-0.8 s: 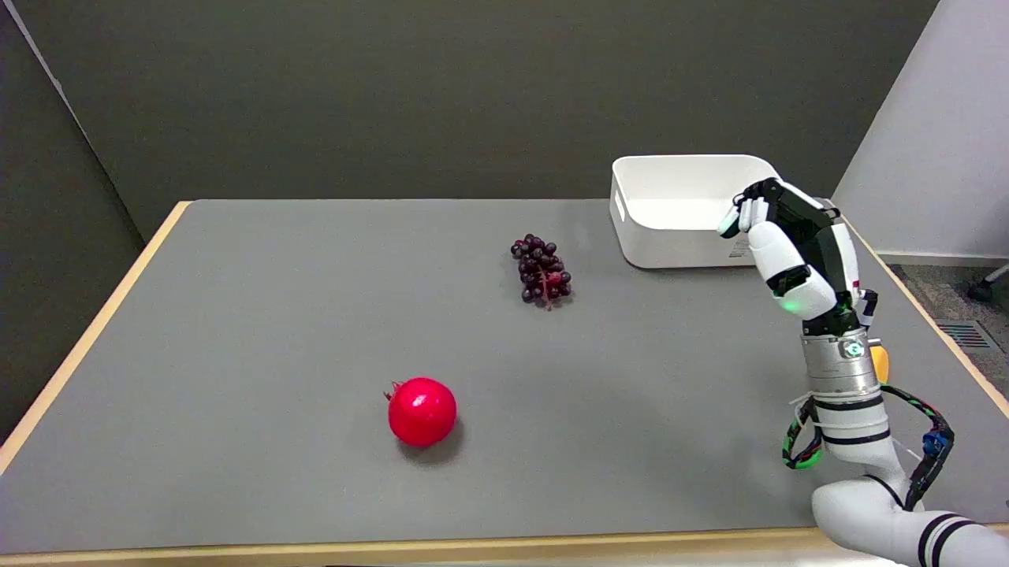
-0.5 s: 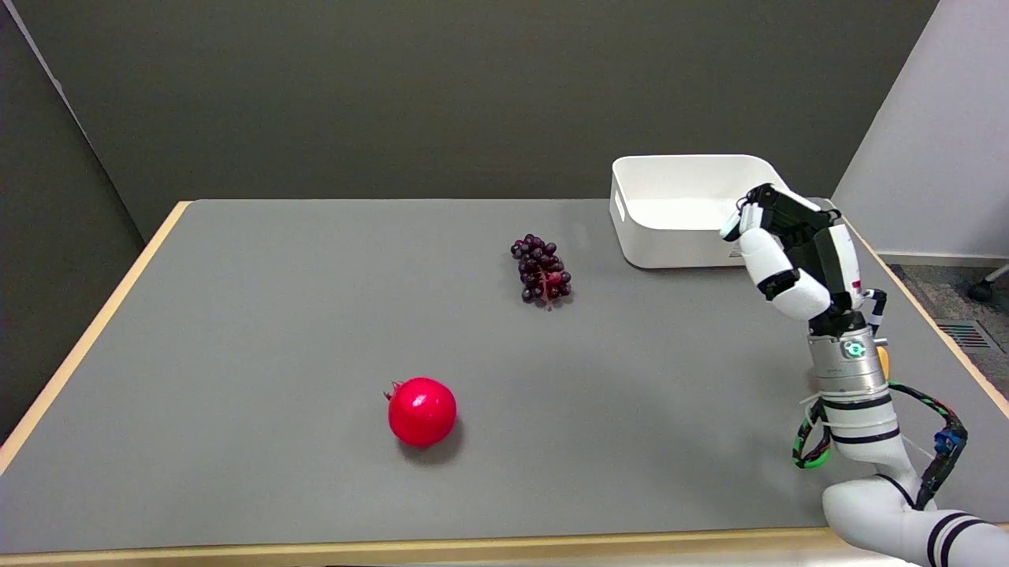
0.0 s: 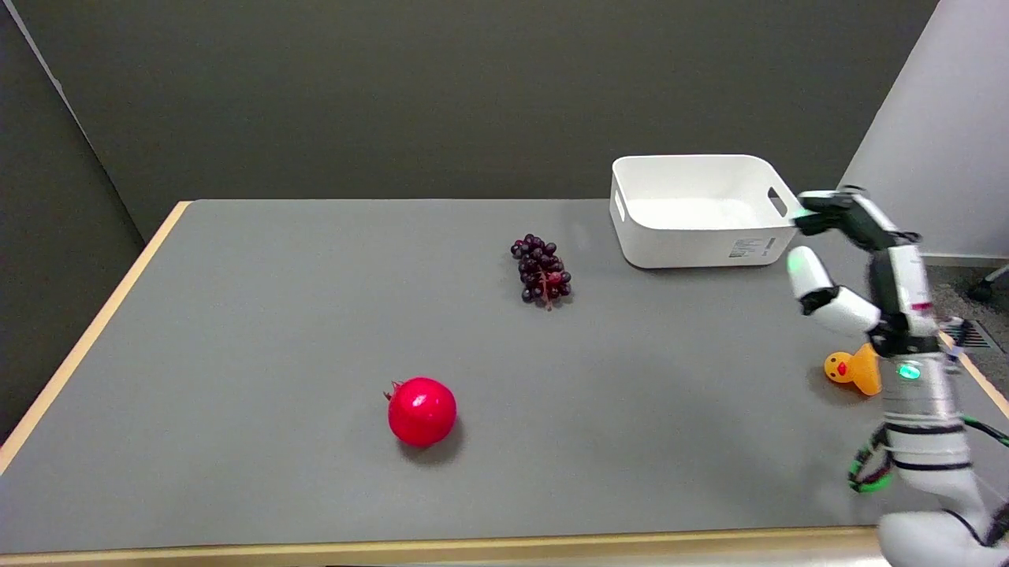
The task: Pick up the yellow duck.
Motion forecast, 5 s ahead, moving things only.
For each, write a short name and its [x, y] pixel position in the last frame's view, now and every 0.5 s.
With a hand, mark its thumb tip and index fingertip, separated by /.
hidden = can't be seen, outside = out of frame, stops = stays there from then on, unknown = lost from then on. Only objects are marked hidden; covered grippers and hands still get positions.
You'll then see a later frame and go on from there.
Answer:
yellow rubber duck: [858, 369] [858, 369] [858, 369] [858, 369] [858, 369] [856, 373] [855, 377] [851, 385] [848, 392] stops
five-fingered robot hand: [798, 254]/[793, 216] [884, 283]/[914, 241] [873, 323]/[910, 290] [848, 337]/[889, 298] [826, 346]/[866, 310] [817, 349]/[849, 327] [809, 351]/[833, 343] [805, 340]/[819, 333] [801, 327]/[814, 303] [806, 345]/[847, 298] [815, 369]/[873, 317]

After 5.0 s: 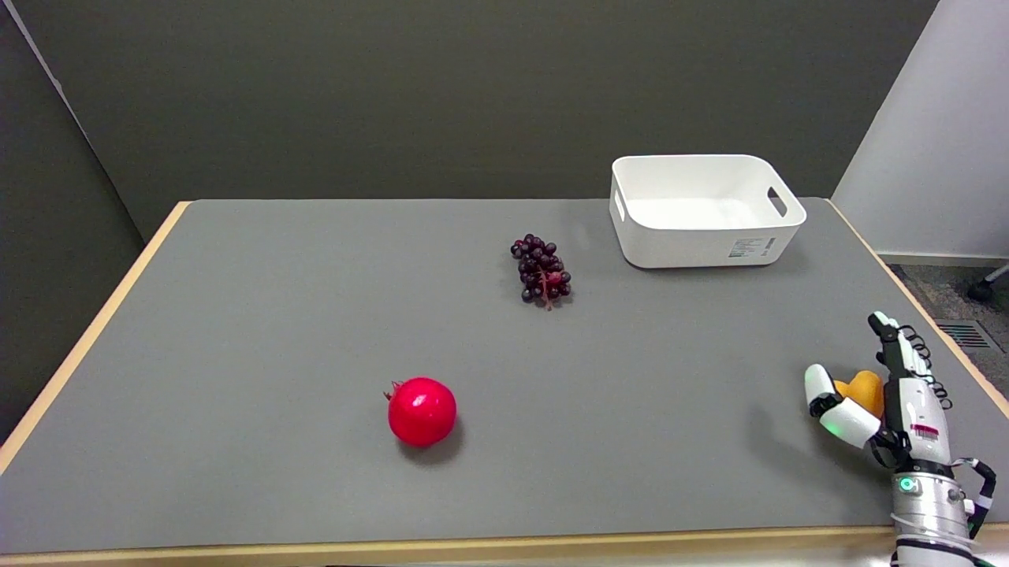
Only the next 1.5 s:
five-fingered robot hand: [815, 369]/[873, 317] [820, 387]/[867, 329] [817, 392]/[858, 332] [809, 392]/[831, 373]

